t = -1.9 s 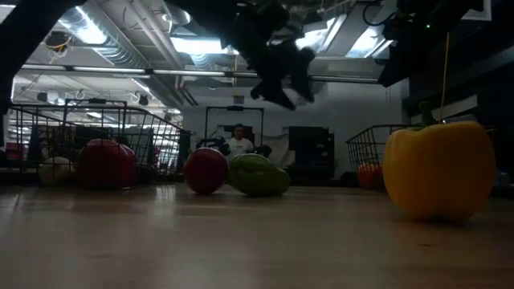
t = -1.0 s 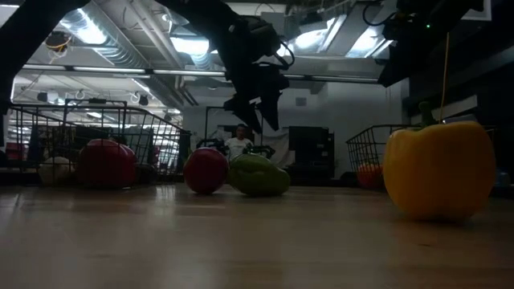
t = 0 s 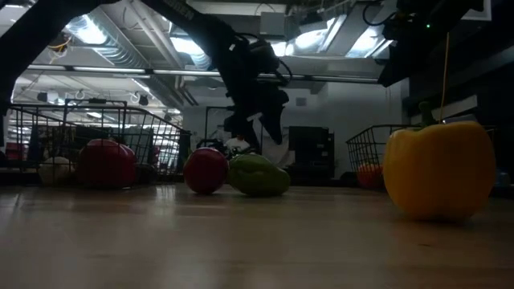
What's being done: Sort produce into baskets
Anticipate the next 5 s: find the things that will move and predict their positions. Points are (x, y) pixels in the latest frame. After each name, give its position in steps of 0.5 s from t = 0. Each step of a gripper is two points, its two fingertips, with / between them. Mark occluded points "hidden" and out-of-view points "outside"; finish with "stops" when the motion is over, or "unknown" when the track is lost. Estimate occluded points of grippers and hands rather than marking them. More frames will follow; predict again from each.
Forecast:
dark purple round produce: hidden hidden hidden hidden hidden hidden (261, 151) (237, 109) (187, 94) (165, 119) (160, 138)
robot's left gripper: (260, 148)/(280, 143) (254, 159)/(277, 156) (251, 172)/(274, 172) (254, 176)/(276, 176) (258, 180)/(278, 182) (259, 181)/(277, 182) (258, 166)/(275, 166) (237, 117)/(251, 112) (179, 95)/(188, 93) (158, 125)/(165, 127) (155, 140)/(166, 143)

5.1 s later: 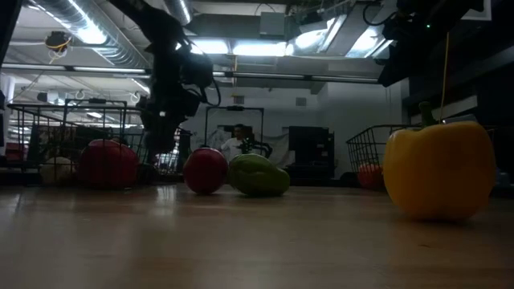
dark purple round produce: (160, 140) (154, 149) (160, 159) (166, 168) stops
robot's left gripper: (155, 144)/(167, 148) (148, 153)/(160, 158) (147, 154)/(163, 158) (159, 140)/(178, 141) (206, 89)/(219, 65) (246, 43)/(249, 3) (262, 42)/(261, 1) (263, 44)/(261, 7) (255, 54)/(254, 20) (225, 108)/(219, 94) (212, 153)/(200, 152)
robot's right gripper: (381, 84)/(386, 88) (381, 84)/(386, 88) (381, 84)/(386, 88) (381, 84)/(386, 88) (381, 84)/(386, 88) (381, 84)/(386, 88) (381, 83)/(386, 88) (374, 69)/(378, 81) (377, 35)/(375, 55) (374, 35)/(371, 55) (375, 37)/(371, 56)

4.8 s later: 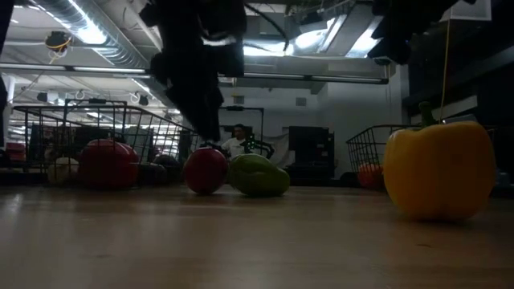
red apple: (206, 170) (206, 171) (206, 171) (206, 171) (210, 165) (231, 140) (279, 93) (331, 43) (358, 72) (379, 97) (376, 104)
robot's left gripper: (218, 141)/(207, 138) (210, 159)/(201, 160) (212, 173)/(201, 176) (210, 175)/(200, 178) (215, 173)/(209, 176) (226, 150)/(221, 149) (288, 100)/(294, 96) (327, 52)/(342, 42) (359, 60)/(381, 50) (372, 99)/(396, 95) (369, 107)/(392, 102)
robot's right gripper: (374, 37)/(370, 56) (375, 37)/(370, 56) (375, 38)/(370, 56) (374, 40)/(370, 58) (373, 40)/(369, 58) (360, 37)/(358, 53) (360, 58)/(365, 65) (387, 81)/(397, 80) (387, 81)/(397, 80) (386, 81)/(395, 81) (381, 79)/(388, 83)

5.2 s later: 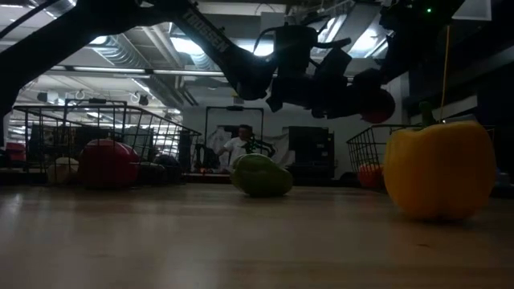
red apple: (377, 105) (378, 105) (379, 106) (383, 108) (383, 119) (388, 158) (390, 173) stops
robot's left gripper: (369, 107)/(392, 102) (369, 107)/(393, 102) (372, 107)/(395, 101) (376, 110)/(397, 104) (372, 115)/(396, 107) (371, 114)/(397, 106) (372, 108)/(397, 99) (363, 93)/(385, 76) (277, 107)/(308, 88) (265, 123)/(293, 104) (259, 147)/(283, 134)

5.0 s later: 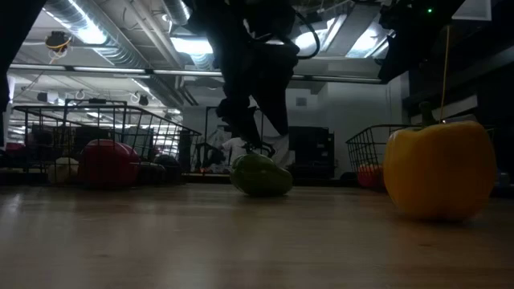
green chayote: (260, 176) (261, 176) (261, 176) (260, 176) (258, 167) (255, 153) (249, 133) (196, 75) (154, 98) (151, 111) (148, 124)
robot's left gripper: (259, 147)/(283, 134) (250, 167)/(272, 159) (247, 181)/(270, 177) (243, 182)/(269, 177) (244, 180)/(267, 178) (244, 176)/(266, 173) (237, 138)/(255, 137) (186, 76)/(206, 81) (143, 93)/(162, 106) (129, 125)/(150, 138) (136, 129)/(157, 142)

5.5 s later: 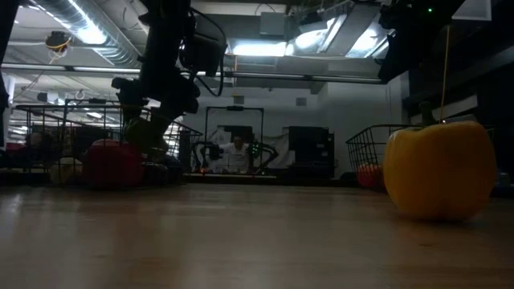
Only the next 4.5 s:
green chayote: (145, 137) (145, 138) (135, 148) (130, 152) (128, 153) stops
robot's left gripper: (132, 134)/(153, 144) (132, 136)/(152, 145) (131, 136)/(154, 146) (141, 120)/(165, 123) (191, 81)/(213, 65) (266, 50)/(287, 19) (310, 41)/(333, 1) (335, 64)/(364, 25) (360, 50)/outside (364, 83)/(400, 42)
robot's right gripper: (381, 79)/(387, 82) (381, 79)/(387, 82) (381, 79)/(387, 82) (381, 79)/(387, 82) (381, 79)/(387, 82) (378, 76)/(384, 80) (385, 41)/(381, 60) (412, 22)/(402, 45) (477, 22)/(442, 52) outside/(491, 120)

